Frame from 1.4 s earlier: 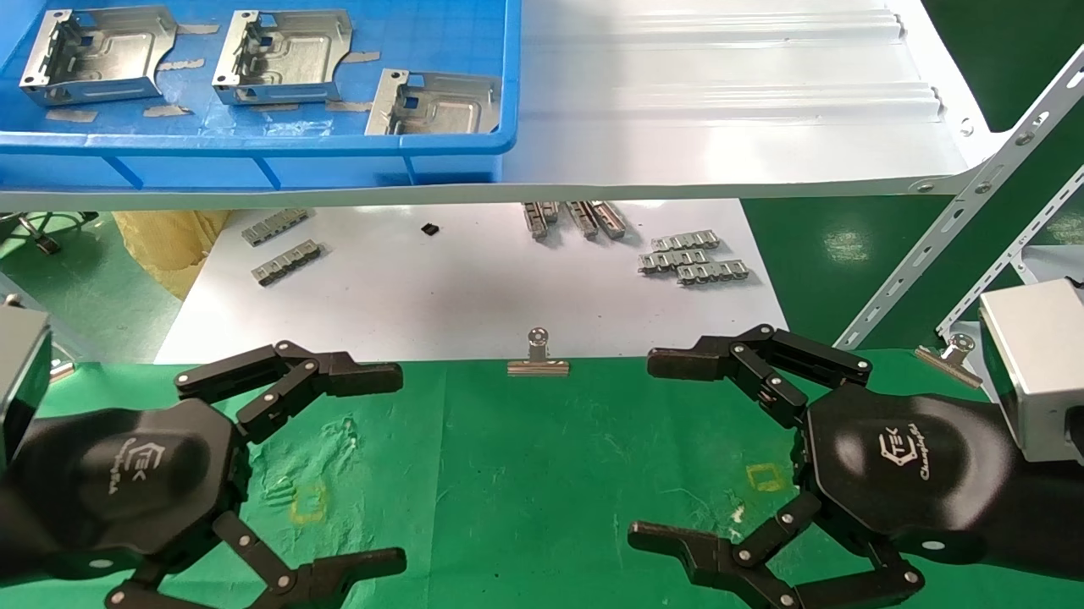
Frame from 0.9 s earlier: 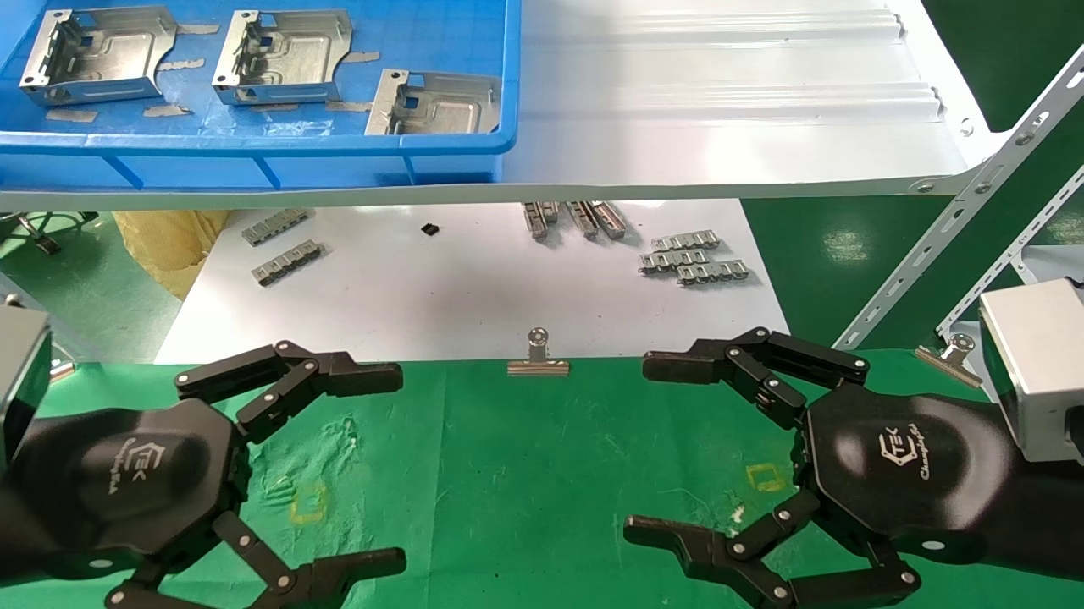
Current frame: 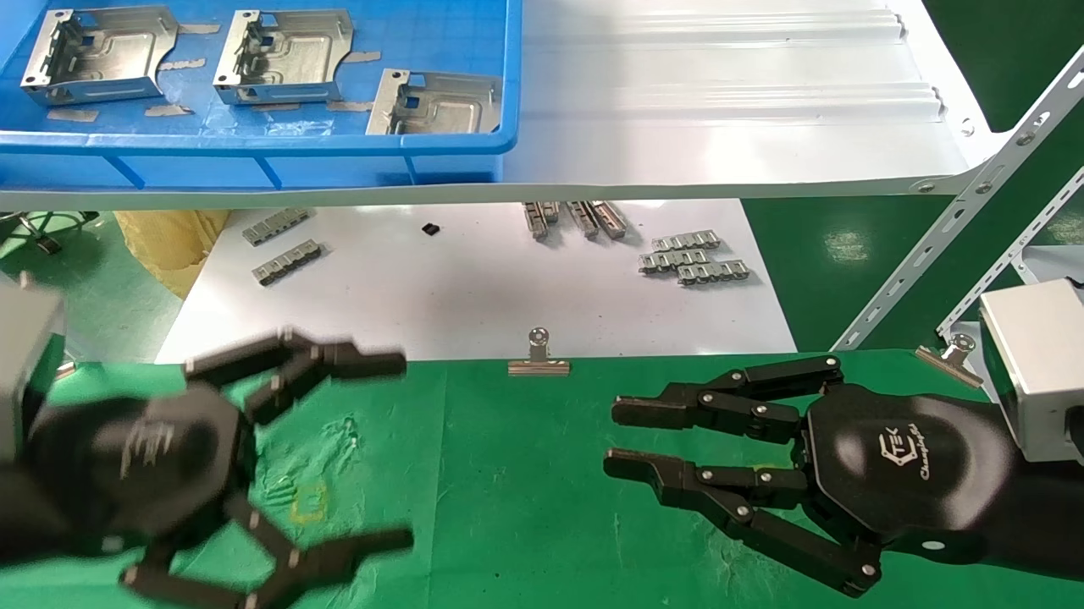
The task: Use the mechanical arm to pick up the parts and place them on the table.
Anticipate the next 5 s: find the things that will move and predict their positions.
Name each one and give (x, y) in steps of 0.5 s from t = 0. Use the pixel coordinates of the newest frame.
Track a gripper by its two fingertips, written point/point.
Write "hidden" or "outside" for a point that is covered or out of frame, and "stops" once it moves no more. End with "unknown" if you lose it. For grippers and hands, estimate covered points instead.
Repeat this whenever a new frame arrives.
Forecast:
silver metal bracket: (283, 57) (283, 57) (283, 57) (282, 57) (281, 58) (281, 59) (281, 59) (279, 56) (292, 42) (364, 98) (416, 213)
robot's left gripper: (406, 429)/(393, 294) (354, 55)/outside outside (288, 21)/outside (267, 8)/outside (260, 25)/outside (261, 35)/(215, 12) (255, 34)/(229, 22) outside outside (406, 128)/(403, 107)
robot's right gripper: (613, 472)/(617, 409) (611, 448)/(612, 431) (611, 444)/(611, 435) (611, 449)/(612, 429) (614, 479)/(619, 404) (629, 519)/(636, 376) (641, 537)/(646, 365) stops

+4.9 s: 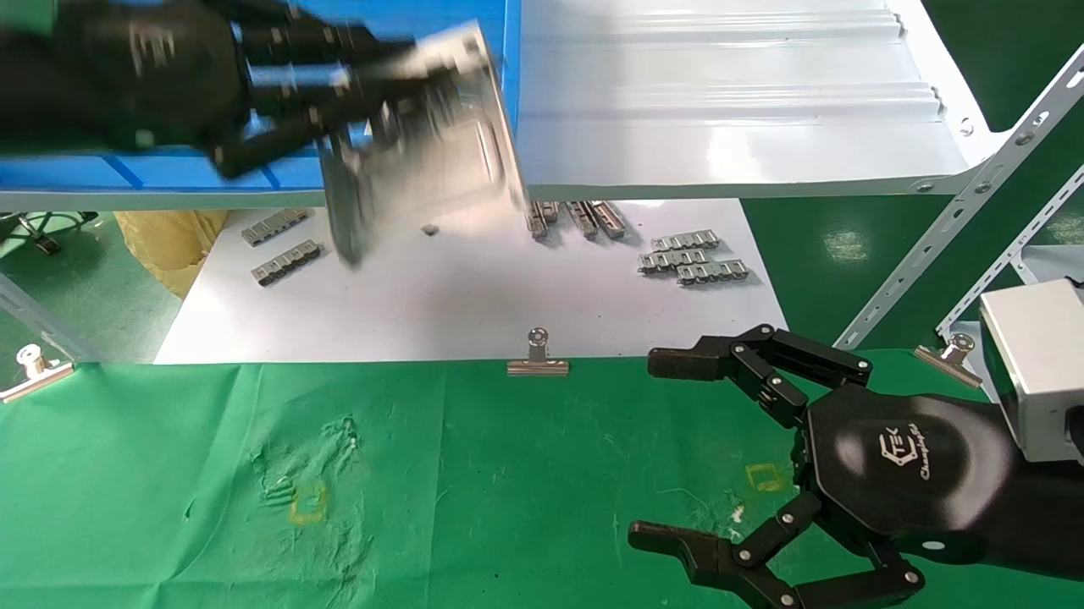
silver metal bracket: (422, 144) (356, 444) (312, 526) (294, 549) (289, 540) (284, 530) stops
robot's left gripper: (398, 55)/(393, 35) (372, 373)/(373, 357) (320, 483)/(323, 469) (310, 476)/(313, 464) (323, 461)/(325, 443) (353, 430)/(350, 383) (358, 449)/(353, 368) (386, 468)/(379, 367) (403, 483)/(397, 370) (406, 507)/(401, 376) (400, 541)/(396, 388)

